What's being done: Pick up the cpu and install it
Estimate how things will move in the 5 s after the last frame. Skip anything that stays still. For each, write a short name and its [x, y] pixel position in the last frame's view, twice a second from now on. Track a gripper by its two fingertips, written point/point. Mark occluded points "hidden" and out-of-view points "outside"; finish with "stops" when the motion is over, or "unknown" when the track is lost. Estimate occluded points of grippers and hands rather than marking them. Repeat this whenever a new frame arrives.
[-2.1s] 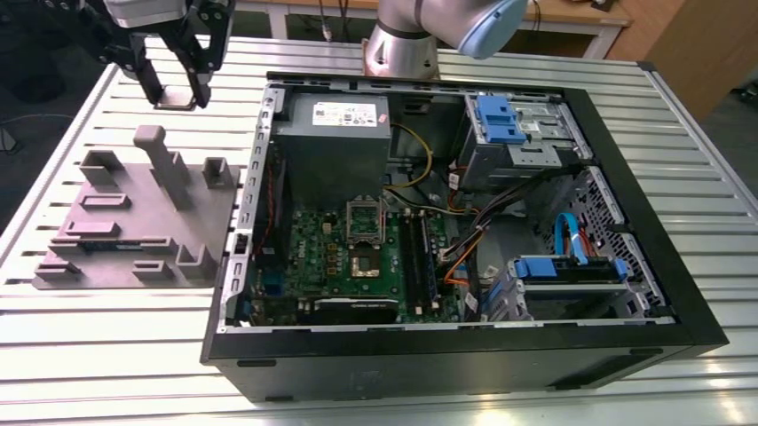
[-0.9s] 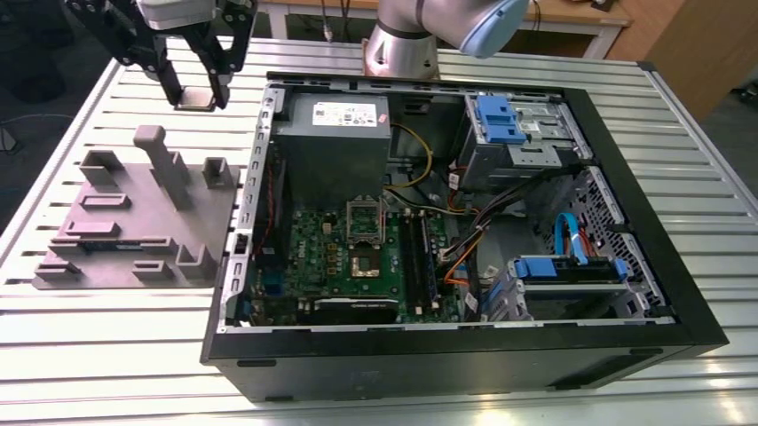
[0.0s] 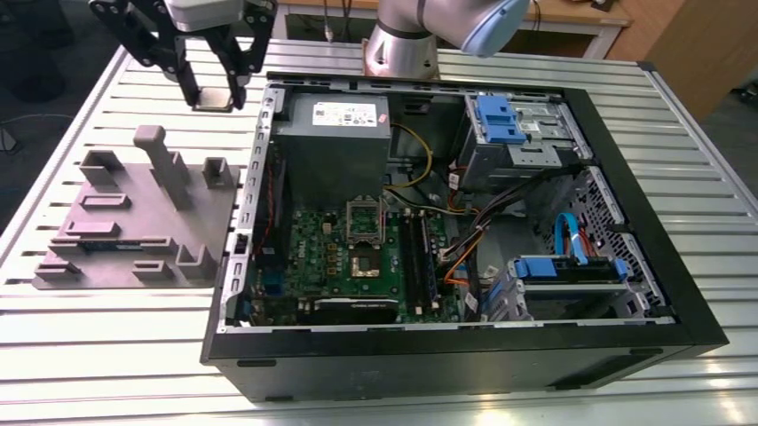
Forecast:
square silver CPU chip: [213, 99] [220, 101] [220, 101] [221, 101] [226, 101] [233, 101] [237, 101] [239, 101] stops
gripper: [241, 110]/[201, 109] [247, 110]/[207, 109] [247, 110]/[208, 109] [247, 110]/[208, 109] [251, 110]/[212, 109] [260, 110]/[221, 109] [264, 110]/[225, 109] stops

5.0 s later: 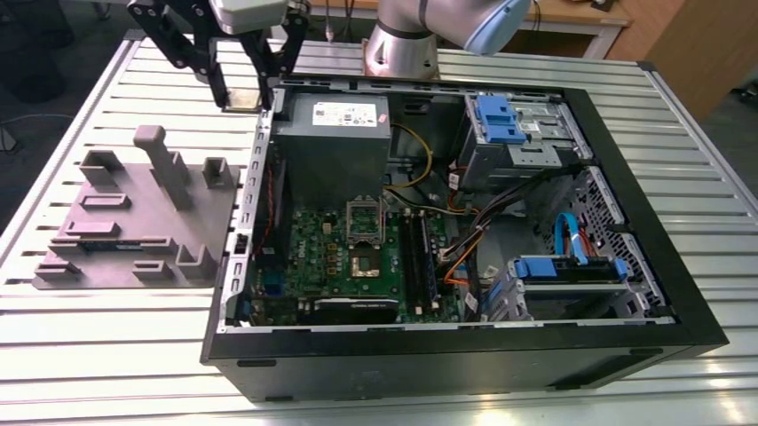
square silver CPU chip: [243, 101] [255, 101] [270, 104] [281, 108] [286, 116] [306, 119] [329, 121] [351, 123] [370, 126] [378, 129] [378, 132]
gripper: [269, 110]/[230, 109] [280, 110]/[241, 109] [300, 111]/[261, 110] [305, 117]/[266, 115] [308, 125]/[269, 124] [329, 128]/[290, 127] [352, 129]/[313, 128] [374, 130]/[336, 129] [395, 131]/[358, 130] [399, 138]/[362, 137] [399, 139]/[362, 139]

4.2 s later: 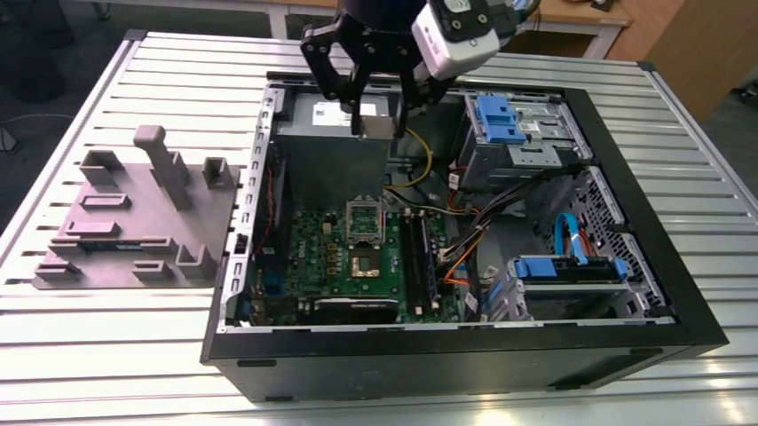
square silver CPU chip: [378, 128] [378, 130] [378, 133] [379, 136] [379, 138] [378, 142] [378, 145] [378, 149] [378, 153] [377, 157] [377, 160]
gripper: [399, 134]/[361, 134] [399, 138]/[362, 137] [399, 140]/[362, 139] [399, 142]/[362, 141] [399, 145]/[362, 144] [399, 148]/[362, 147] [399, 151]/[362, 150] [399, 156]/[362, 155] [398, 161]/[361, 160] [398, 163]/[361, 163] [397, 167]/[361, 167]

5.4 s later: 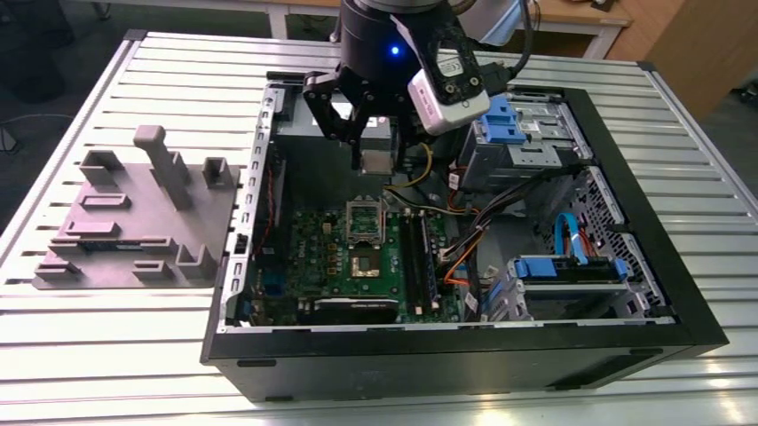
square silver CPU chip: [377, 162] [376, 167] [377, 174] [380, 182] [380, 188] [379, 193] [379, 198] [378, 203] stops
gripper: [398, 168]/[361, 167] [397, 171]/[361, 171] [397, 182]/[362, 182] [401, 188]/[366, 187] [401, 193]/[366, 193] [400, 198]/[366, 198] [399, 202]/[366, 203] [398, 207]/[366, 208] stops

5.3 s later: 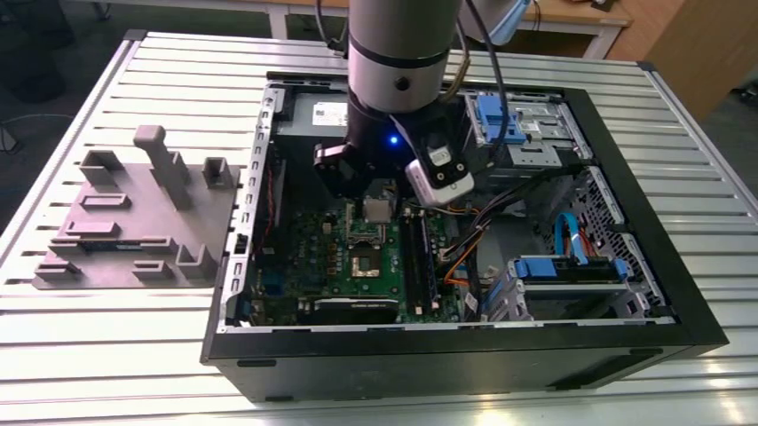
square silver CPU chip: [377, 211] [376, 214] [375, 214] [375, 215] [375, 217] [375, 221] [374, 225] [373, 228] stops
gripper: [397, 215]/[365, 216] [395, 219]/[364, 220] [395, 219]/[364, 220] [395, 219]/[364, 220] [395, 221]/[363, 222] [394, 225]/[363, 226] [393, 229]/[363, 230] stops

